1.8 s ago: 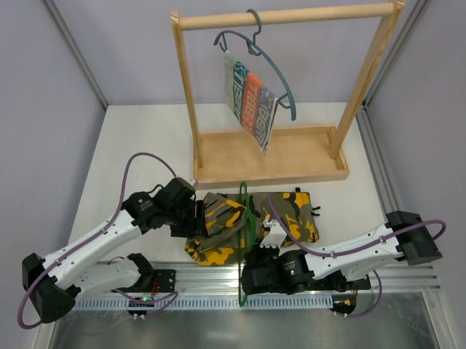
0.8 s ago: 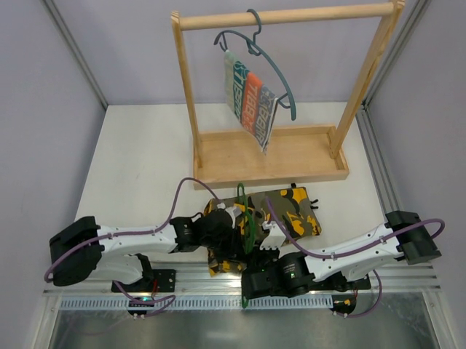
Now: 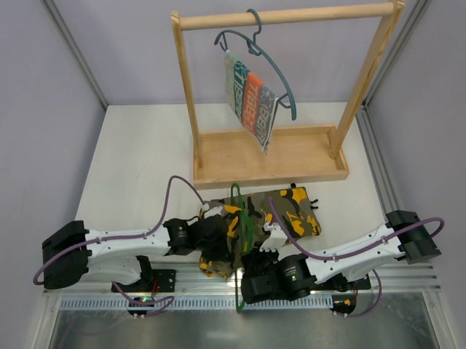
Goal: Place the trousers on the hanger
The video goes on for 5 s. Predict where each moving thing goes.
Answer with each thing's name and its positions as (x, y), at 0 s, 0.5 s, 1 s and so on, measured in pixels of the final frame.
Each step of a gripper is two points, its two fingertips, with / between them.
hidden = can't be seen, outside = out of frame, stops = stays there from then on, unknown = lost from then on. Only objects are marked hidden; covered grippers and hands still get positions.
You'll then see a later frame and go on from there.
green hanger: (241, 244) (237, 245) (235, 245) (236, 245) (235, 244) (233, 245) (231, 246) (229, 247) stops
robot's left gripper: (231, 258)/(231, 258) (227, 246)/(237, 244) (227, 241)/(238, 240) (231, 241)/(242, 241) (232, 240)/(242, 241) (240, 241)/(246, 242) (240, 241)/(242, 241) (233, 240)/(235, 240) (231, 241)/(233, 241) (227, 241)/(229, 241) (225, 241)/(227, 241)
robot's right gripper: (244, 257)/(245, 257) (240, 256)/(241, 256) (235, 258)/(237, 258) (240, 258)/(241, 258) (240, 257)/(240, 257) (237, 257)/(238, 257) (231, 258)/(237, 257) (235, 255)/(245, 255) (238, 229)/(250, 232) (224, 237)/(236, 239) (241, 225)/(242, 225)

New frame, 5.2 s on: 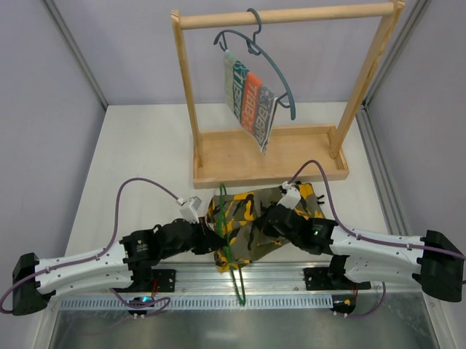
yellow camouflage trousers: (261, 222) (265, 223) (268, 224) (269, 225) (269, 225) (269, 225) (269, 225) (270, 225) (275, 225) (258, 225) (249, 220)
green hanger: (229, 244) (229, 243) (222, 242) (225, 242) (227, 243) (228, 243) (229, 243) (228, 242) (230, 243) (211, 244) (205, 240)
robot's left gripper: (223, 242)/(225, 241) (218, 238)/(219, 238) (213, 237)/(214, 237) (217, 236)/(218, 236) (216, 237)/(225, 235) (218, 231)/(227, 230) (224, 229)/(230, 228) (223, 224)/(223, 224) (220, 228)/(221, 227) (195, 225)/(195, 225) (195, 227)/(195, 227)
robot's right gripper: (258, 221)/(258, 221) (267, 219)/(268, 219) (272, 219)/(279, 219) (260, 234)/(276, 236) (257, 234)/(270, 237) (259, 231)/(267, 234) (259, 229)/(268, 232) (264, 230)/(265, 230) (293, 224)/(294, 224) (262, 225)/(262, 225) (247, 212)/(247, 212)

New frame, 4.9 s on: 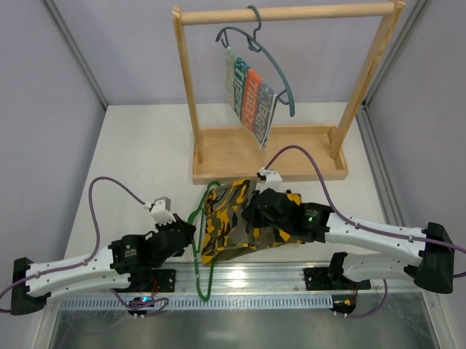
yellow camouflage trousers: (247, 220) (262, 220) (257, 222) (262, 223) (256, 226) (255, 228) (255, 228) (266, 224) (266, 226) (263, 228) (262, 228)
green hanger: (203, 240) (215, 239) (215, 240) (218, 240) (210, 243) (210, 242) (211, 241) (221, 239) (218, 242) (215, 243) (214, 242)
robot's left gripper: (193, 227)/(194, 227) (199, 228)/(200, 228) (205, 228)/(205, 228) (204, 230)/(204, 230) (197, 230)/(197, 230) (202, 228)/(202, 228) (202, 229)/(203, 229) (213, 228)/(213, 228) (204, 230)/(205, 230) stops
robot's right gripper: (244, 214)/(244, 214) (264, 211)/(265, 211) (241, 213)/(242, 213) (245, 207)/(245, 207) (277, 224)/(286, 225) (271, 209)/(289, 213) (269, 208)/(270, 208) (273, 194)/(274, 194) (290, 195)/(290, 195) (274, 205)/(284, 205) (226, 248)/(231, 244)

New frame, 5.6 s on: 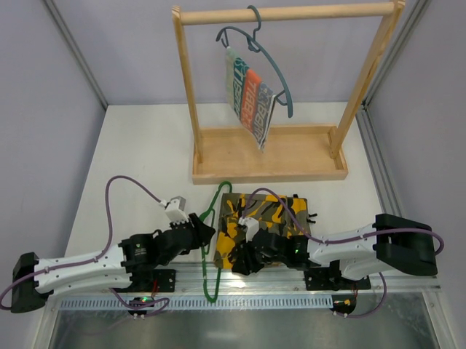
yellow camouflage trousers: (261, 228) (263, 229) (258, 229) (245, 228) (245, 227) (245, 224) (252, 218) (251, 221) (243, 226) (243, 225) (261, 219)
green hanger: (213, 241) (217, 240) (213, 240) (201, 240) (205, 237) (208, 235) (208, 236) (208, 236) (206, 234) (206, 233) (213, 236)
robot's left gripper: (205, 231)/(214, 229) (213, 230)/(213, 230) (202, 230)/(203, 230) (196, 230)/(196, 230) (205, 225)/(205, 225) (203, 223)/(203, 223) (196, 226)/(196, 226) (196, 226)/(196, 226) (202, 223)/(202, 223) (200, 221)/(200, 221) (201, 225)/(202, 225)
robot's right gripper: (233, 269)/(238, 265) (231, 262)/(237, 258) (261, 226)/(282, 228) (263, 224)/(285, 225) (258, 224)/(266, 223) (253, 218)/(254, 218) (268, 201)/(269, 201) (279, 218)/(280, 218) (267, 226)/(268, 226) (267, 223)/(268, 223) (291, 203)/(292, 203)

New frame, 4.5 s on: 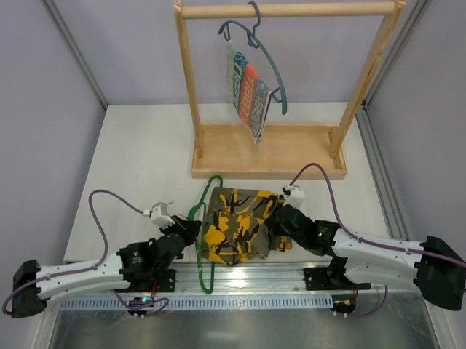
yellow camouflage trousers: (243, 225) (262, 219) (261, 224) (262, 224) (262, 224) (262, 225) (263, 223) (265, 221) (270, 217) (276, 213) (282, 210)
green hanger: (206, 233) (214, 236) (215, 237) (220, 235) (218, 236) (218, 236) (222, 232) (226, 227) (236, 219) (248, 210) (258, 205)
robot's left gripper: (199, 221)/(200, 221) (202, 226)/(202, 225) (206, 224)/(206, 224) (213, 224)/(213, 224) (211, 224)/(211, 224) (211, 224)/(211, 224) (215, 222)/(215, 222) (220, 214)/(221, 213) (242, 197)/(242, 197) (251, 189)/(251, 189) (261, 184)/(261, 184)
robot's right gripper: (267, 221)/(268, 221) (293, 205)/(294, 206) (291, 214)/(299, 216) (280, 220)/(294, 222) (243, 231)/(248, 228) (255, 252)/(260, 251) (277, 216)/(292, 217) (277, 226)/(292, 226) (277, 231)/(291, 232) (281, 209)/(296, 208) (279, 204)/(290, 202)

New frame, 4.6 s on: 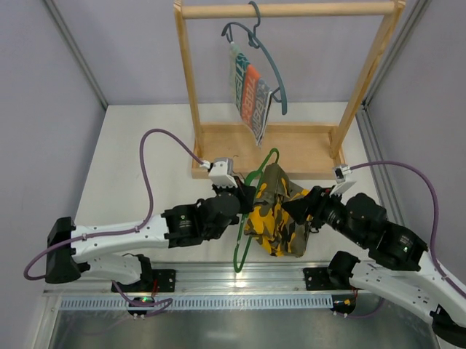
yellow camouflage trousers: (277, 212) (284, 209) (290, 207) (292, 207) (293, 207) (293, 207) (293, 207) (293, 206) (296, 204) (295, 198) (292, 189)
green hanger: (251, 207) (261, 204) (270, 200) (272, 200) (272, 199) (272, 200) (272, 200) (272, 199) (279, 197) (285, 191) (291, 183)
robot's left gripper: (254, 187)/(255, 187) (264, 182)/(264, 182) (273, 175)/(273, 175) (276, 174)/(276, 174) (276, 174)/(276, 174) (275, 176)/(275, 176) (275, 176)/(275, 176) (272, 174)/(272, 174) (283, 173)/(284, 173) (289, 163)/(289, 163) (289, 155)/(289, 155)
robot's right gripper: (282, 204)/(296, 203) (273, 206)/(284, 204) (263, 223)/(272, 220) (259, 217)/(269, 217) (260, 213)/(268, 213) (259, 213)/(265, 212) (258, 211)/(265, 211) (260, 210)/(265, 209) (269, 209)/(274, 208) (269, 211)/(279, 208) (289, 206)/(301, 201)

